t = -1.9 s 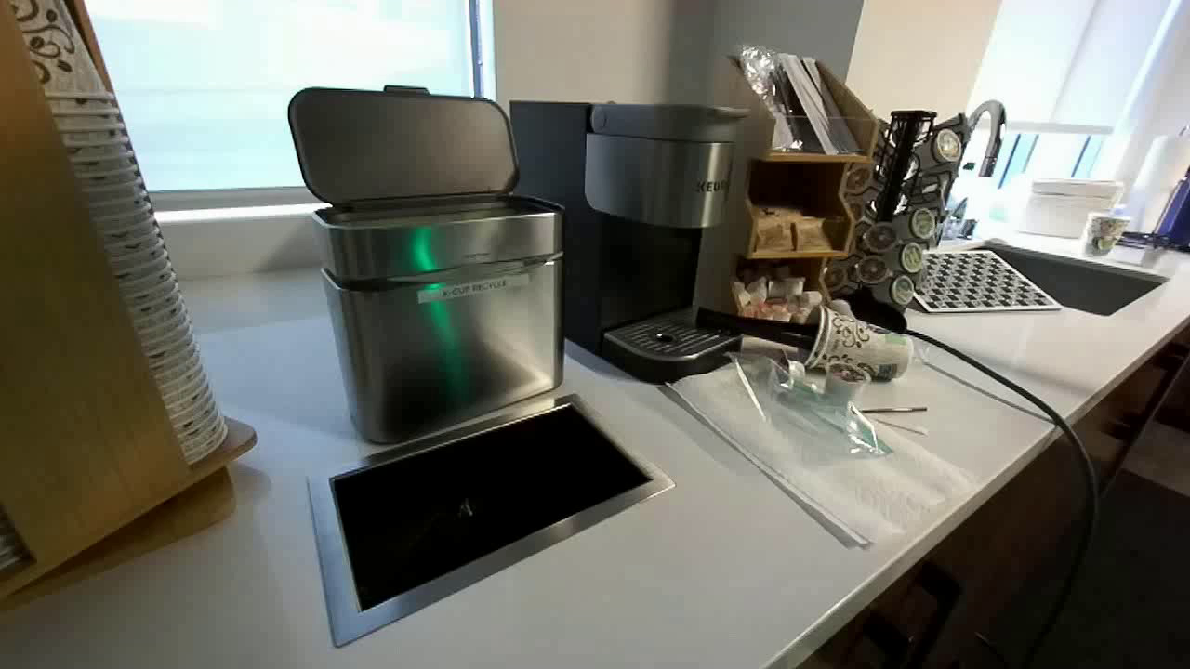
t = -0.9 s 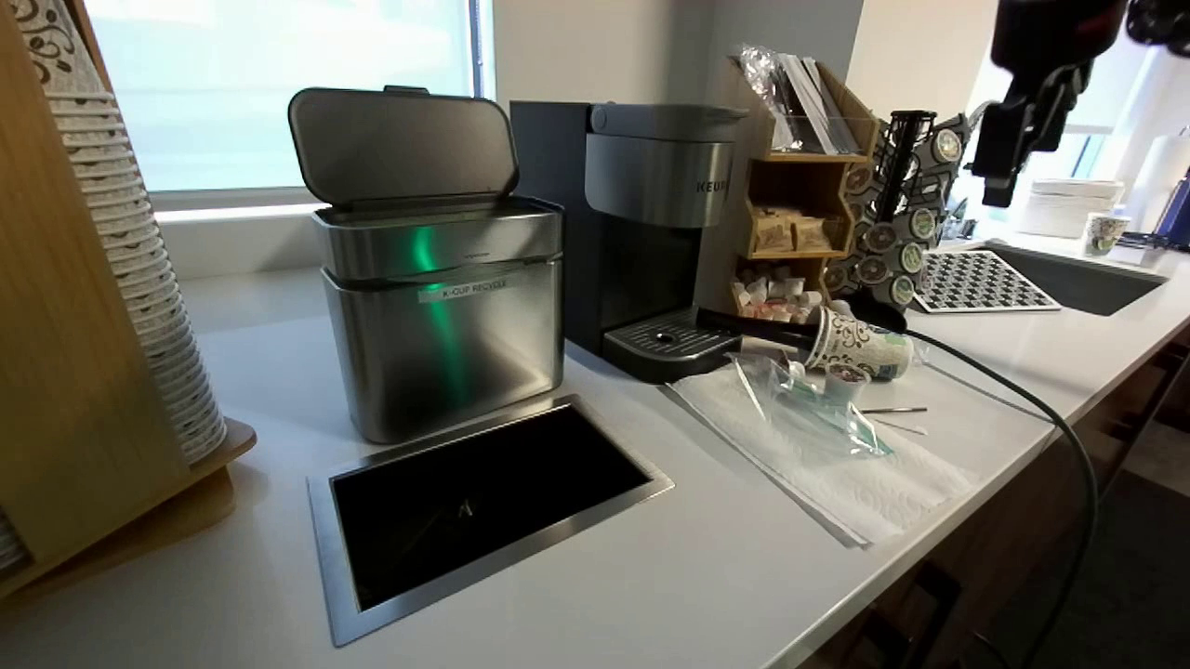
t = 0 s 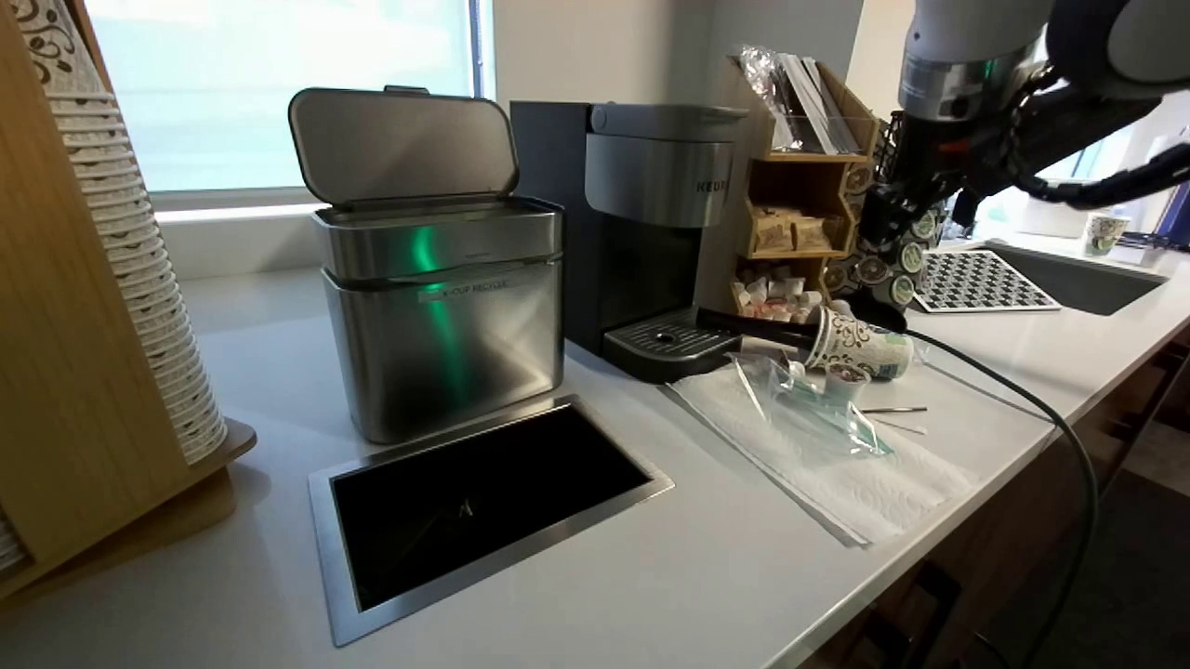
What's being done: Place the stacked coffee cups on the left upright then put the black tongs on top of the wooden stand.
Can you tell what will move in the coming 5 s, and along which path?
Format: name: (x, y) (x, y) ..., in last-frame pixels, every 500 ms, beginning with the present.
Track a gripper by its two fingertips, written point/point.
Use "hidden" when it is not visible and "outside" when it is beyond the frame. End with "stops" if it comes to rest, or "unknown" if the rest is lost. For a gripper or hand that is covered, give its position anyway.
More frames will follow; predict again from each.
stacked patterned paper cups: (861, 347) (861, 347) (861, 347) (861, 347) (861, 347) (859, 347) (853, 320) (891, 311) (920, 303) (899, 291) (874, 312)
black tongs: (792, 334) (792, 334) (792, 334) (792, 334) (792, 334) (789, 336) (803, 270) (829, 248) (881, 223) (872, 201) (848, 219)
gripper: (956, 222)/(888, 258) (944, 230)/(873, 261) (901, 282)/(830, 298) (860, 293)/(794, 306) (875, 320)/(811, 334) (875, 323)/(848, 330) (865, 299)/(861, 300) (937, 308)/(932, 308) (951, 304)/(947, 302) (926, 297)/(922, 295) (900, 325)/(896, 323)

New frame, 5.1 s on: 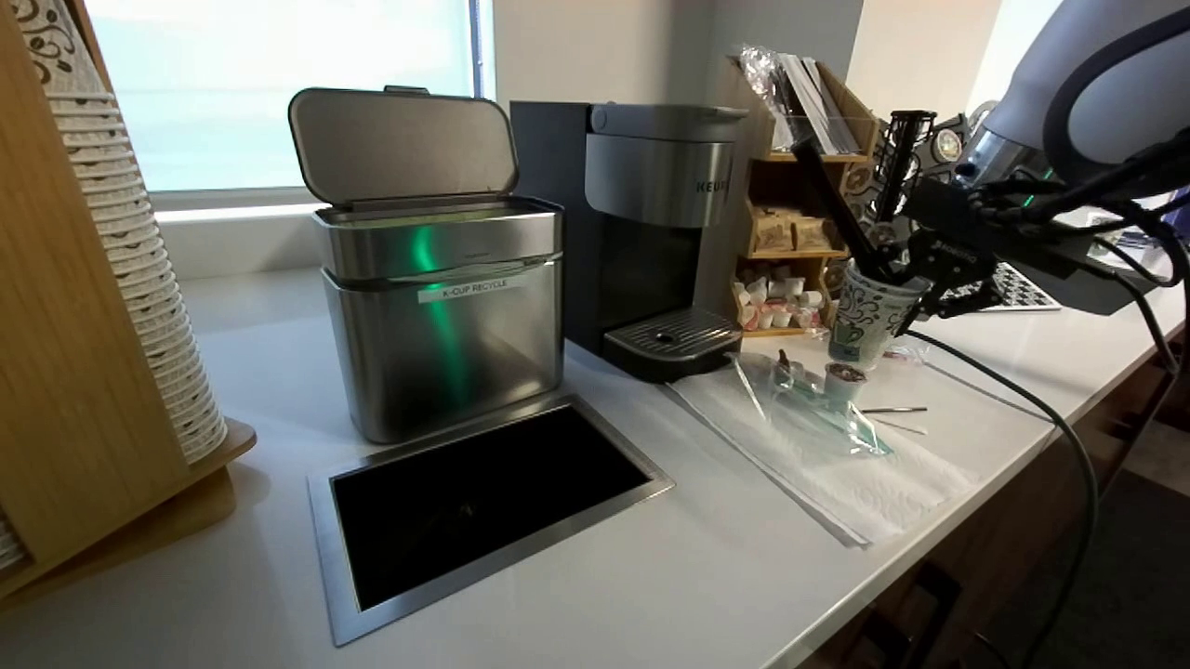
stacked patterned paper cups: (870, 316) (889, 340) (892, 344) (894, 346) (893, 337) (888, 327) (880, 321) (858, 316) (840, 323) stops
black tongs: (844, 223) (862, 253) (864, 257) (865, 260) (863, 252) (859, 241) (860, 235) (849, 232) (833, 237) (824, 246) (822, 247)
gripper: (898, 329)/(894, 327) (915, 354)/(911, 352) (925, 359)/(917, 355) (945, 369)/(909, 352) (926, 351)/(924, 350) (912, 333)/(910, 332) (911, 334)/(909, 333) (876, 327)/(875, 326) (863, 339)/(861, 337) (867, 346)/(838, 324) (885, 321)/(833, 283)

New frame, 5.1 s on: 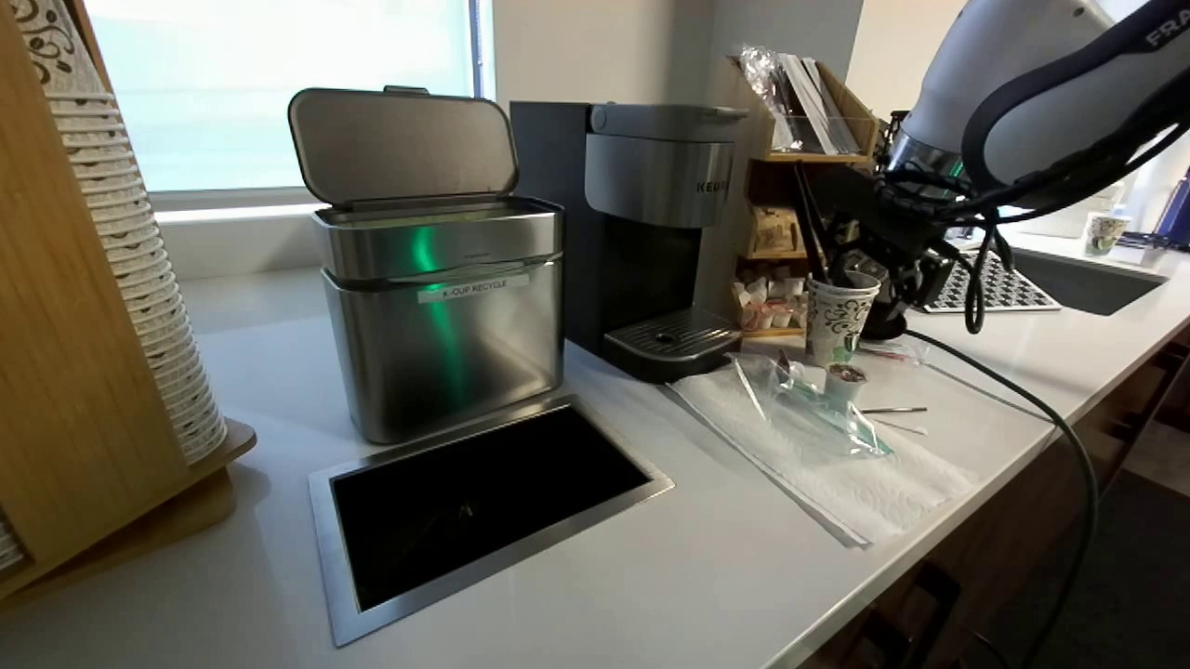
gripper: (885, 317)/(834, 279) (887, 279)/(834, 238) (982, 284)/(900, 253) (1086, 235)/(999, 221) (1085, 224)/(1003, 211) (1046, 228)/(991, 222) (1051, 210)/(1005, 207) (1015, 250)/(979, 243) (1012, 242)/(977, 235) (1026, 208)/(1016, 201) (1019, 192)/(1011, 197)

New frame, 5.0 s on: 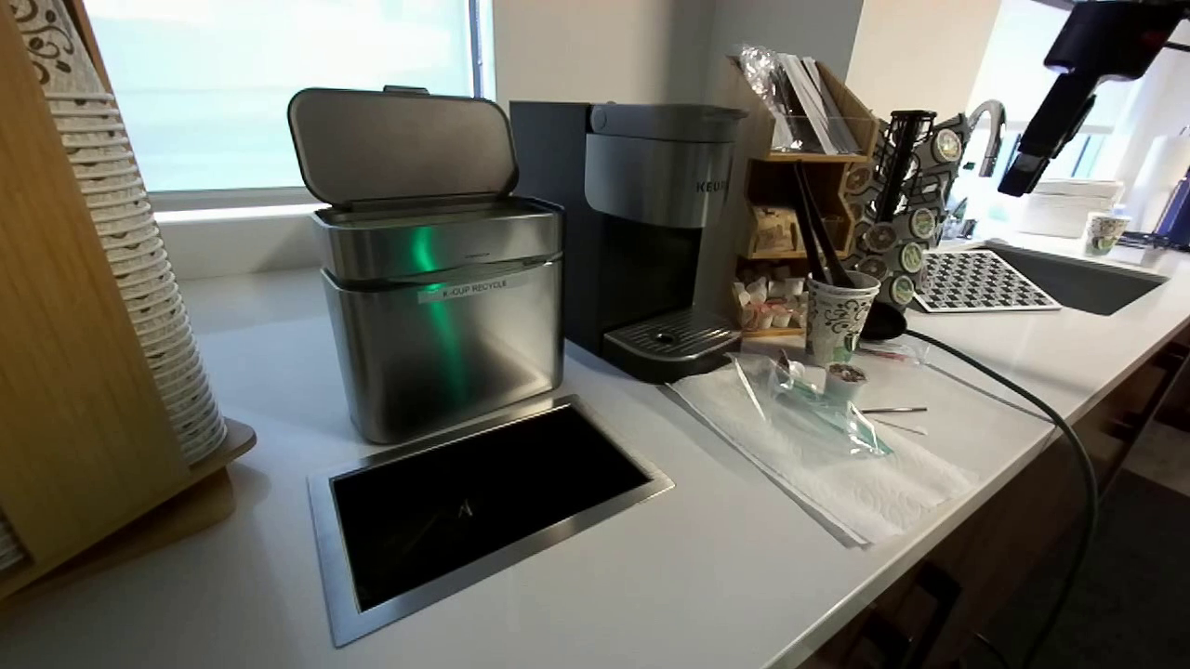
black tongs: (822, 247) (822, 247) (822, 247) (822, 247) (822, 247) (822, 247) (822, 247) (822, 247) (818, 244) (812, 234) (826, 211)
gripper: (1019, 192)/(1011, 197) (962, 178)/(952, 195) (921, 206)/(911, 223) (913, 205)/(902, 221) (907, 198)/(892, 212) (888, 219)/(868, 227) (856, 234)/(832, 243) (833, 242)/(808, 253) (809, 253)/(795, 260) (805, 241)/(799, 244) (813, 214)/(807, 217)

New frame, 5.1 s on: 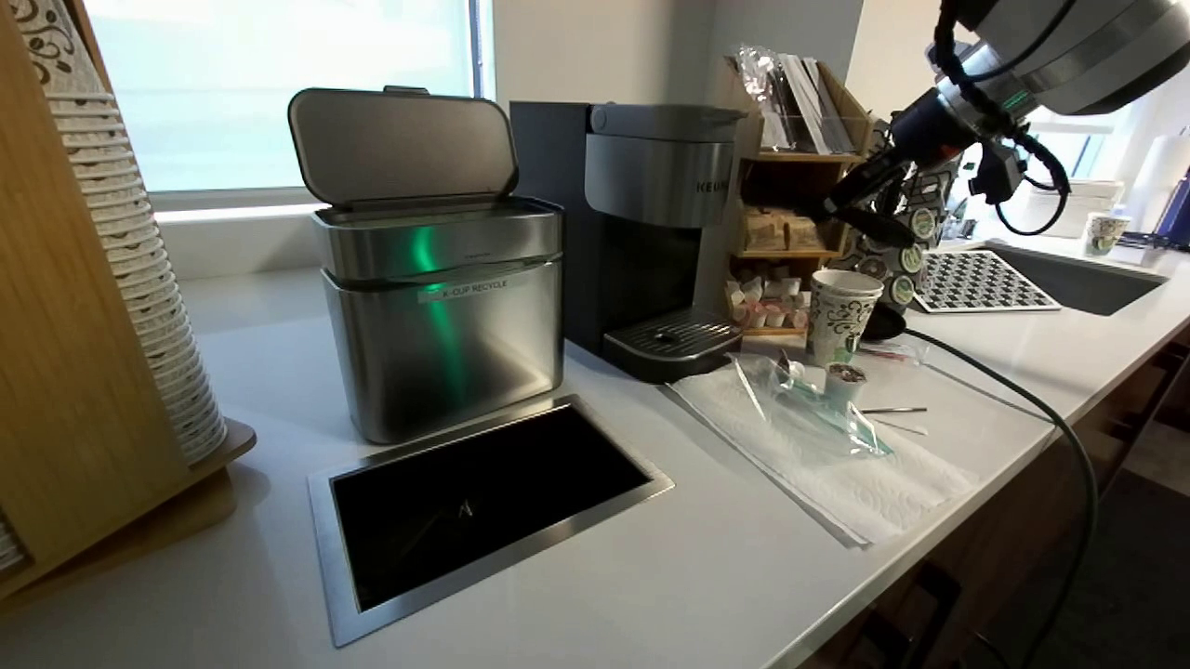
black tongs: (829, 204) (882, 136) (935, 67) (974, 4) (919, 2) hidden (865, 6) (855, 14) (835, 26) (813, 34) (798, 48)
gripper: (820, 218)/(814, 221) (867, 224)/(863, 229) (913, 79)/(909, 82) outside outside outside outside (843, 28)/(830, 28) (823, 37)/(810, 37) (797, 46)/(785, 45) (791, 55)/(779, 54)

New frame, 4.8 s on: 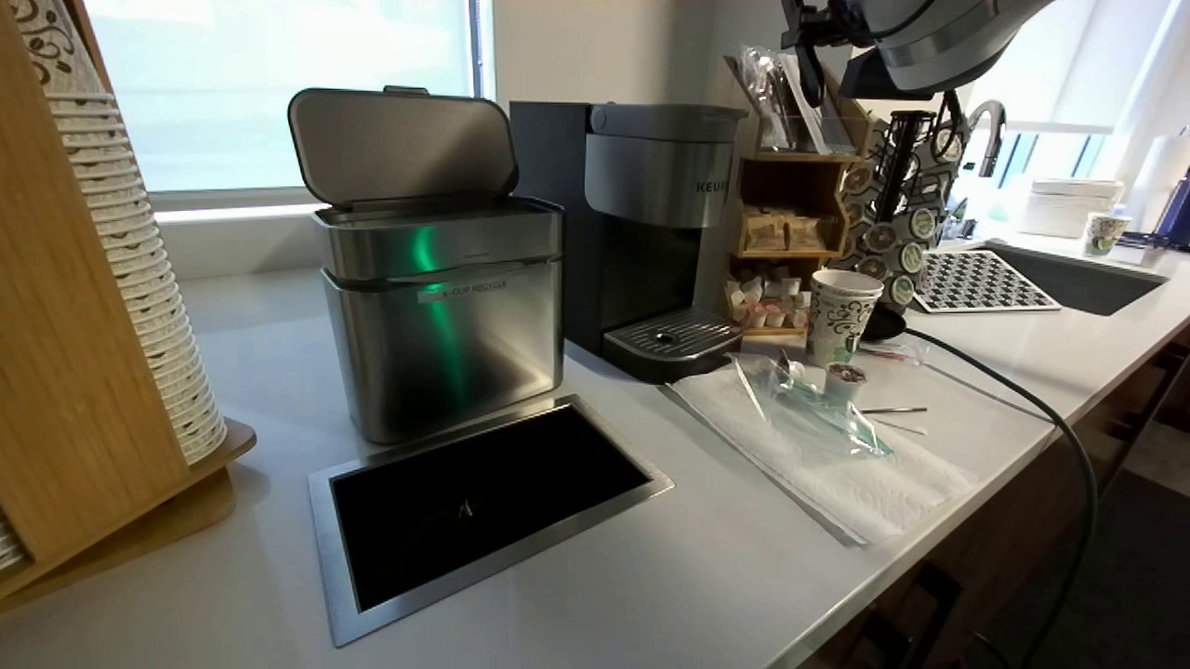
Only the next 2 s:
black tongs: (803, 37) (789, 63) (788, 73) (790, 88) (790, 91)
gripper: (794, 49)/(782, 48) (783, 76)/(771, 75) (786, 88)/(771, 88) (821, 60)/(775, 60) (840, 8)/(783, 13)

